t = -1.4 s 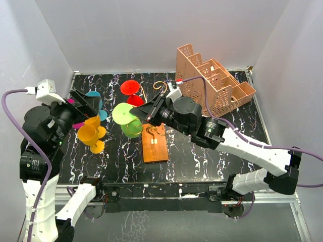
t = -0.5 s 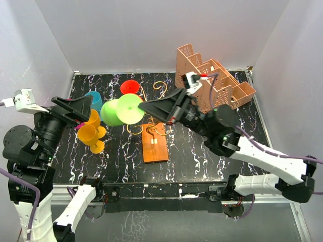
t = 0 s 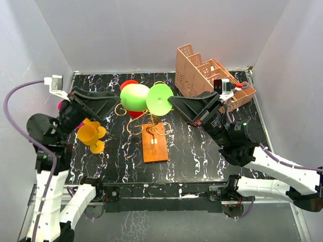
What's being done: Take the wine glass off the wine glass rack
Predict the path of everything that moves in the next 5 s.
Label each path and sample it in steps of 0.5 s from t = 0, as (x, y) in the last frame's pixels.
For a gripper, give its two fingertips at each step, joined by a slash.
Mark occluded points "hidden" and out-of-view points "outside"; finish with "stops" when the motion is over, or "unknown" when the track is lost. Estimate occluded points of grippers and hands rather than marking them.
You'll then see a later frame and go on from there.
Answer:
green plastic wine glass: (144, 98) (142, 98) (139, 97) (135, 96) (98, 80) (63, 101) (55, 116) hidden hidden (66, 130) (66, 130)
robot's left gripper: (114, 92)/(119, 95) (125, 96)/(119, 103) (124, 101)/(118, 105) (122, 104)/(121, 105) (102, 86)/(102, 86) (63, 104)/(64, 103) (62, 111)/(63, 110) (64, 122)/(65, 122) (68, 127)/(68, 126) (69, 128)/(70, 128) (68, 130)/(70, 124)
robot's right gripper: (170, 97)/(169, 96) (176, 94)/(175, 94) (176, 91)/(175, 91) (173, 89)/(172, 91) (186, 88)/(185, 95) (193, 86)/(195, 93) (195, 86)/(197, 93) (190, 89)/(194, 95) (185, 89)/(190, 96) (184, 91)/(189, 97) (183, 91)/(188, 98)

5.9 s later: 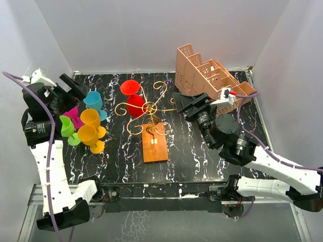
red plastic wine glass: (133, 99) (133, 99) (133, 99) (133, 99) (133, 99) (134, 99) (138, 95) (139, 95) (141, 93) (137, 95) (128, 100)
robot's left gripper: (71, 99)/(86, 87) (96, 97)/(108, 92) (100, 101)/(114, 99) (97, 104)/(114, 104) (96, 105)/(113, 105) (96, 106)/(113, 105) (96, 106)/(113, 105) (95, 106)/(113, 106) (95, 106)/(112, 106) (95, 106)/(112, 105) (89, 105)/(106, 100)
robot's right gripper: (174, 93)/(183, 98) (148, 87)/(161, 88) (136, 87)/(146, 90) (135, 86)/(143, 89) (134, 85)/(140, 88) (135, 85)/(138, 87) (135, 82)/(136, 83) (134, 83)/(135, 83) (142, 79)/(142, 80) (140, 84)/(141, 84) (131, 87)/(131, 88)

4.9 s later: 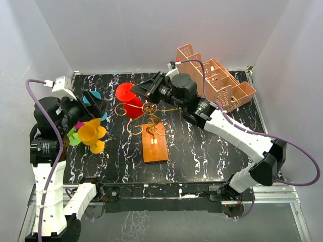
red plastic wine glass: (130, 101) (121, 95) (116, 92) (131, 86) (147, 80) (143, 81) (135, 85) (126, 85) (113, 83) (71, 110) (58, 143)
robot's left gripper: (90, 105)/(108, 101) (87, 102)/(103, 94) (84, 102)/(100, 93) (86, 100)/(101, 91) (109, 91)/(118, 88) (124, 90)/(120, 93) (124, 94)/(119, 97) (122, 97)/(122, 97) (113, 85)/(113, 85) (76, 115)/(76, 115) (64, 147)/(65, 146)
robot's right gripper: (133, 88)/(133, 88) (128, 84)/(128, 84) (125, 79)/(126, 80) (138, 72)/(138, 73) (172, 72)/(172, 72) (168, 72)/(168, 72) (164, 72)/(163, 72) (165, 75)/(163, 78) (193, 68)/(193, 73) (202, 70)/(203, 75) (202, 72)/(204, 77)

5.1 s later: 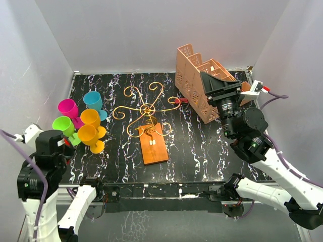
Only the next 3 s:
red plastic wine glass: (57, 147) (66, 160) (77, 164) (85, 165) (91, 164) stops
robot's left gripper: (65, 148)/(66, 147) (75, 154)/(76, 153) (84, 160)/(85, 159) (94, 160)/(94, 159) (95, 161)/(100, 157) (82, 143)/(99, 129) (75, 91)/(95, 86)
robot's right gripper: (202, 72)/(204, 77) (207, 73)/(209, 78) (209, 75)/(211, 79) (211, 74)/(213, 79) (215, 74)/(218, 79) (197, 74)/(211, 79) (209, 75)/(230, 75)

